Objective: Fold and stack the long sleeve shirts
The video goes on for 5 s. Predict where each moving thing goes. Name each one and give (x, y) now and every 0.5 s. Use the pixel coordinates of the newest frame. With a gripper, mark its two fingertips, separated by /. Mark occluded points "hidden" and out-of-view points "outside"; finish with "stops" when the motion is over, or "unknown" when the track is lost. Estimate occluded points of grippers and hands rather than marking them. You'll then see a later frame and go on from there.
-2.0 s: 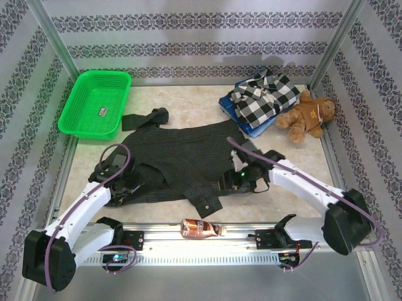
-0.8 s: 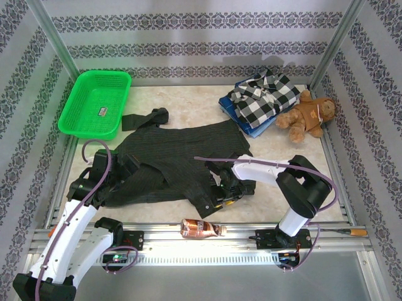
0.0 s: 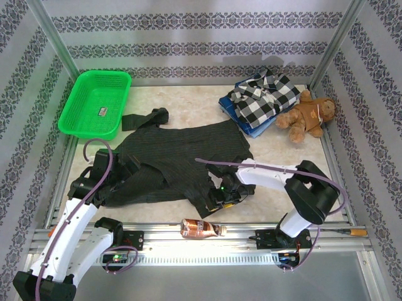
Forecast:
robot's left gripper: (101, 171)/(123, 157) (101, 171)/(123, 158) (102, 170)/(123, 157) (105, 166)/(126, 152) (104, 165)/(124, 151) (120, 159)/(140, 146) (137, 151)/(158, 139) (136, 153)/(156, 141) (127, 166)/(146, 154) (124, 170)/(143, 157) (123, 172)/(142, 159)
robot's right gripper: (217, 202)/(229, 199) (216, 201)/(218, 201) (208, 183)/(208, 182) (190, 142)/(190, 142) (200, 157)/(201, 157) (244, 171)/(244, 171) (253, 171)/(253, 171) (243, 162)/(243, 162) (240, 161)/(240, 161) (241, 160)/(242, 160) (245, 163)/(245, 163)

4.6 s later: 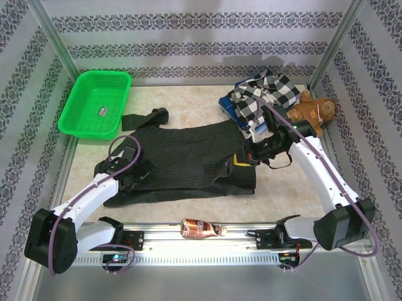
robot's left gripper: (124, 171)/(143, 158) (123, 172)/(142, 159) (123, 173)/(142, 160) (122, 173)/(141, 160) (120, 176)/(140, 163) (120, 178)/(139, 165) (119, 178)/(138, 165) (110, 163)/(129, 148) (101, 162)/(122, 147) (111, 166)/(132, 153) (113, 173)/(134, 161)
robot's right gripper: (242, 160)/(242, 160) (244, 163)/(245, 163) (245, 162)/(246, 162) (246, 165)/(246, 166) (248, 168)/(248, 168) (254, 172)/(255, 172) (256, 171)/(257, 172) (219, 145)/(220, 146) (200, 132)/(200, 132) (209, 137)/(210, 138) (232, 135)/(233, 136)

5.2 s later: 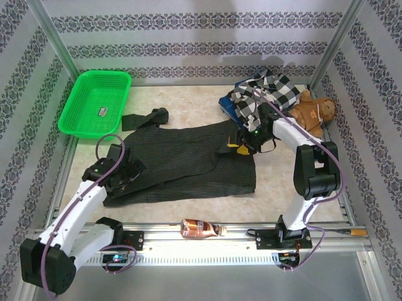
robot's left gripper: (113, 173)/(133, 160) (126, 178)/(140, 171) (140, 178)/(150, 175) (138, 186)/(147, 182) (133, 196)/(142, 192) (142, 175)/(151, 170) (143, 186)/(149, 184) (141, 193)/(146, 191) (136, 176)/(151, 169) (131, 177)/(146, 169) (130, 170)/(147, 164)
robot's right gripper: (235, 145)/(245, 150) (244, 164)/(251, 166) (243, 178)/(247, 178) (241, 191)/(246, 191) (250, 195)/(255, 195) (237, 175)/(243, 174) (231, 170)/(236, 169) (234, 175)/(240, 174) (232, 171)/(240, 171) (236, 162)/(246, 163) (249, 152)/(262, 155)

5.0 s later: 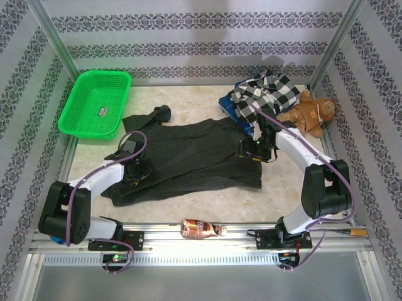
robot's left gripper: (130, 171)/(147, 164) (126, 158)/(143, 150) (131, 167)/(149, 160) (141, 158)/(161, 156) (147, 163)/(165, 170) (146, 167)/(161, 175) (147, 167)/(153, 170) (140, 162)/(143, 163) (131, 160)/(133, 161) (126, 162)/(128, 162) (127, 162)/(129, 162)
robot's right gripper: (249, 152)/(262, 155) (246, 183)/(259, 185) (248, 184)/(260, 186) (246, 164)/(260, 167) (244, 162)/(259, 164) (242, 163)/(256, 166) (241, 168)/(256, 171) (244, 168)/(259, 171) (245, 164)/(260, 167) (248, 158)/(263, 161) (258, 172)/(274, 176)

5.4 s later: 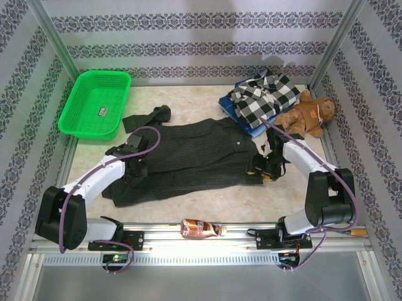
robot's left gripper: (127, 162)/(129, 162) (127, 163)/(129, 163) (126, 162)/(128, 163) (120, 158)/(122, 159) (129, 153)/(131, 153) (144, 167)/(146, 167) (139, 181)/(156, 179) (142, 182)/(160, 184) (140, 163)/(157, 163) (141, 163)/(156, 164) (142, 166)/(147, 167)
robot's right gripper: (259, 172)/(273, 176) (265, 173)/(266, 173) (265, 158)/(265, 158) (263, 153)/(264, 153) (263, 149)/(263, 149) (262, 144)/(263, 144) (261, 145)/(262, 145) (261, 146)/(262, 146) (261, 149)/(261, 149) stops

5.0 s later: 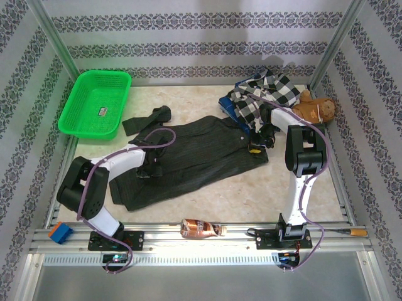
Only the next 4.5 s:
robot's left gripper: (142, 166)/(147, 167) (137, 155)/(137, 155) (126, 151)/(126, 151) (122, 159)/(125, 159) (119, 156)/(132, 152) (137, 173)/(149, 170) (131, 183)/(142, 180) (126, 189)/(138, 186) stops
robot's right gripper: (261, 151)/(262, 151) (261, 151)/(262, 151) (262, 148)/(262, 148) (260, 146)/(261, 146) (263, 127)/(276, 129) (265, 148)/(276, 149) (266, 144)/(266, 144) (267, 132)/(267, 132) (265, 134)/(265, 134) (262, 130)/(267, 130)

